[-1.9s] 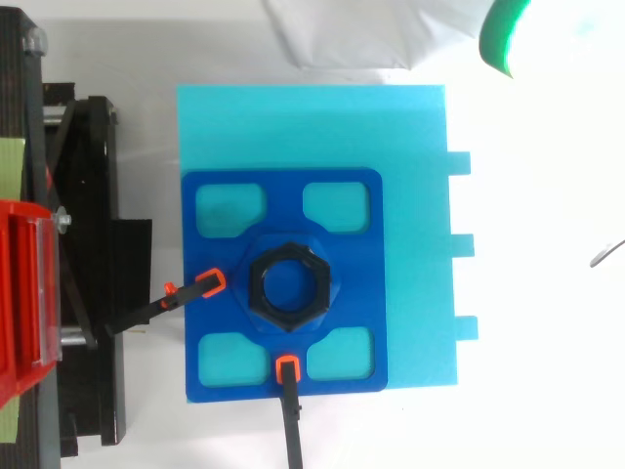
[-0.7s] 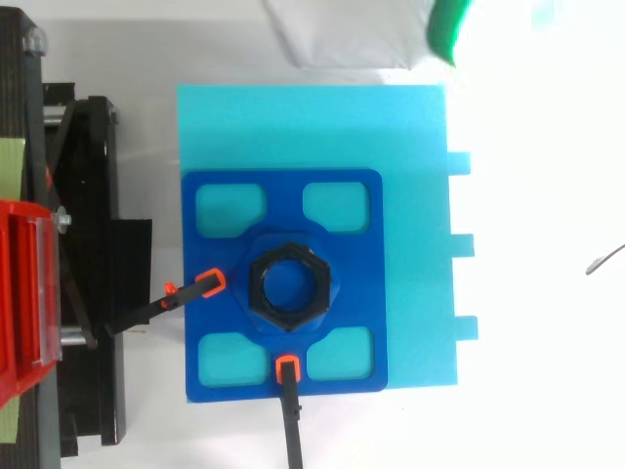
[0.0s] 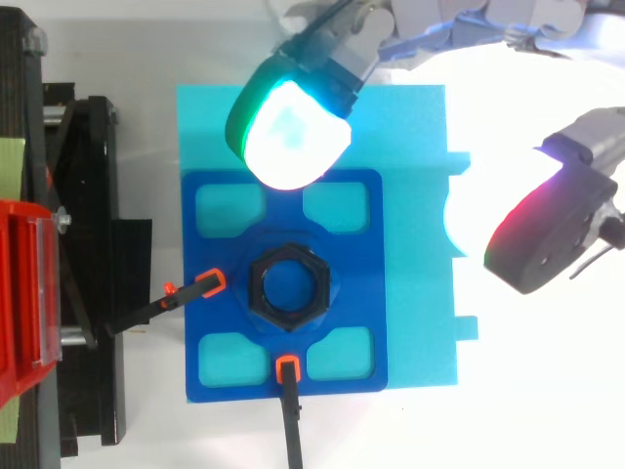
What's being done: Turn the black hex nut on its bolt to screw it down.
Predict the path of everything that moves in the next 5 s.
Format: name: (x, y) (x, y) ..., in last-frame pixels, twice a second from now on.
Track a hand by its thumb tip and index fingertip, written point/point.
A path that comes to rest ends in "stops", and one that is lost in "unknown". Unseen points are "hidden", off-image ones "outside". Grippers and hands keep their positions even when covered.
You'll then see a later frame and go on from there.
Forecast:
five-fingered robot hand: (472, 246)/(268, 170) (368, 322)/(242, 238) (325, 373)/(221, 276) (290, 397)/(197, 299) (274, 431)/(180, 336) (271, 460)/(176, 377) (280, 467)/(191, 410) (283, 467)/(195, 411) (275, 467)/(192, 401) (271, 465)/(191, 388) (273, 457)/(210, 374)

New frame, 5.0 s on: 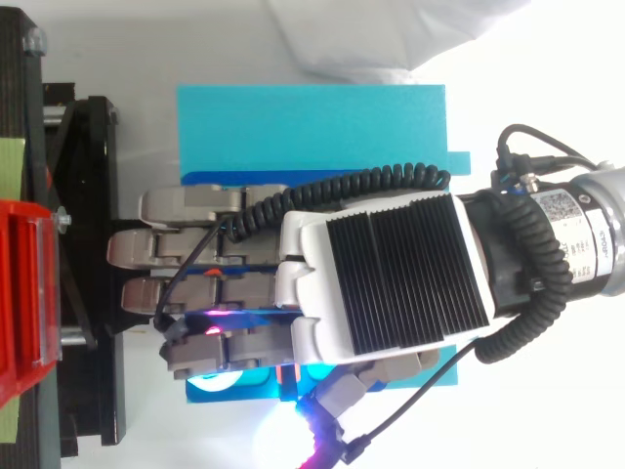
five-fingered robot hand: (273, 457)/(210, 374) (277, 449)/(215, 368) (284, 432)/(225, 354) (290, 419)/(231, 342) (297, 403)/(233, 324) (306, 377)/(234, 295) (320, 336)/(244, 252) (324, 319)/(241, 234) (308, 344)/(208, 253) (293, 374)/(188, 281) (281, 413)/(189, 322)

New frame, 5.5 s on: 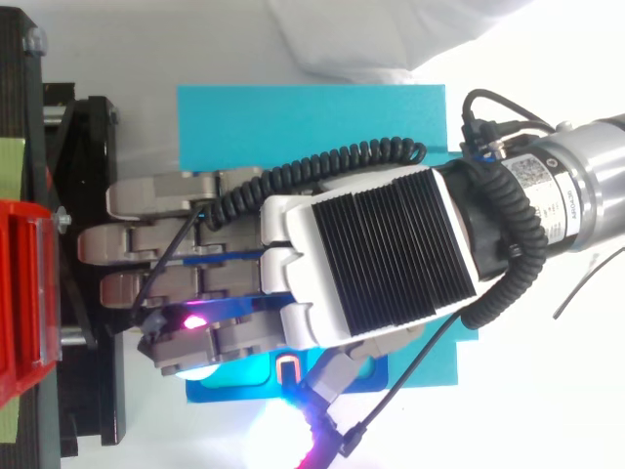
five-fingered robot hand: (269, 452)/(189, 363) (275, 449)/(204, 359) (279, 445)/(215, 354) (283, 435)/(220, 345) (289, 415)/(223, 325) (302, 380)/(228, 295) (318, 340)/(238, 258) (315, 362)/(224, 275) (306, 397)/(221, 311) (298, 432)/(219, 347) (297, 444)/(222, 360)

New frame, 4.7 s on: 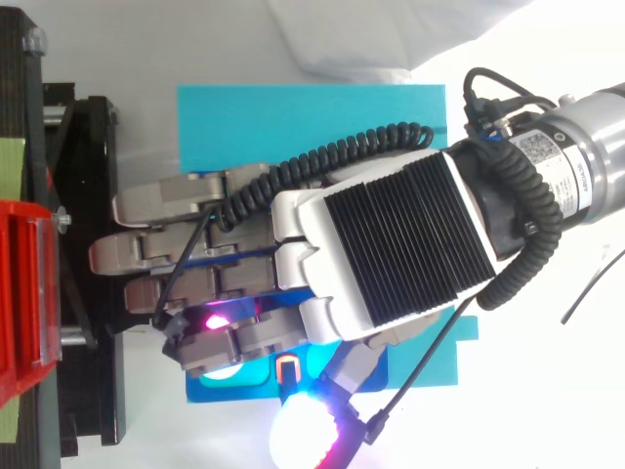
five-fingered robot hand: (295, 447)/(218, 362) (298, 443)/(225, 358) (301, 438)/(232, 354) (302, 431)/(237, 348) (300, 423)/(238, 345) (302, 412)/(237, 337) (307, 389)/(234, 317) (320, 347)/(241, 278) (342, 297)/(264, 229) (340, 308)/(253, 241) (332, 328)/(239, 262)

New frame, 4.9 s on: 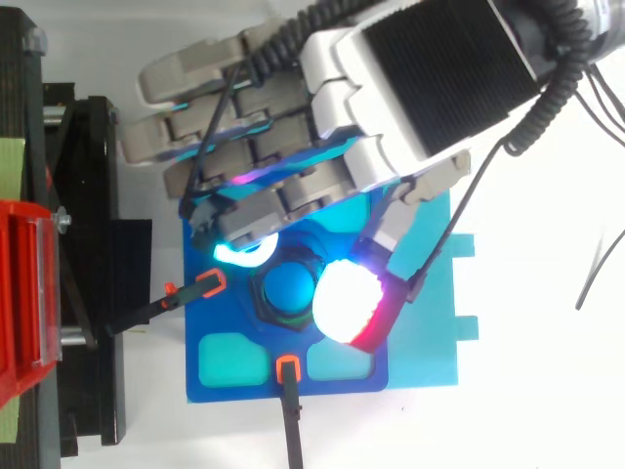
black hex nut: (289, 287) (289, 287) (289, 287) (289, 287) (289, 287) (291, 287) (292, 287) (294, 286) (298, 286) (303, 287) (293, 286)
five-fingered robot hand: (339, 317)/(245, 251) (307, 372)/(215, 305) (288, 431)/(208, 360) (291, 434)/(213, 364) (294, 438)/(219, 369) (301, 426)/(227, 358) (307, 414)/(235, 348) (319, 397)/(239, 334) (333, 365)/(240, 308) (353, 331)/(250, 278) (377, 283)/(283, 232)

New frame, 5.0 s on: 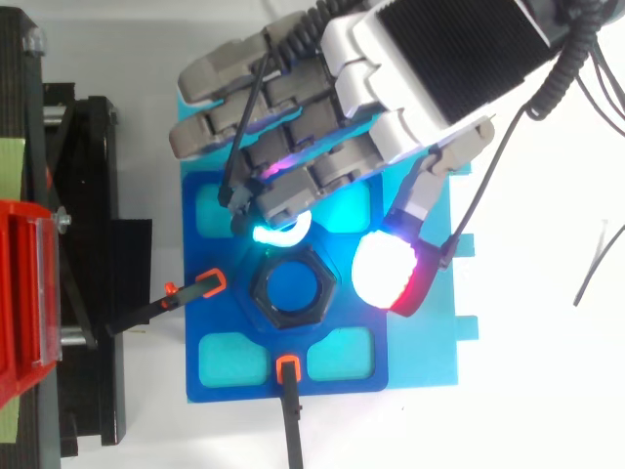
five-fingered robot hand: (377, 283)/(283, 232) (367, 302)/(268, 244) (326, 365)/(220, 304) (318, 395)/(222, 333) (309, 424)/(225, 362) (309, 423)/(226, 364) (302, 413)/(218, 362) (305, 403)/(214, 356) (327, 411)/(211, 351) (342, 410)/(213, 345) (348, 398)/(223, 334)

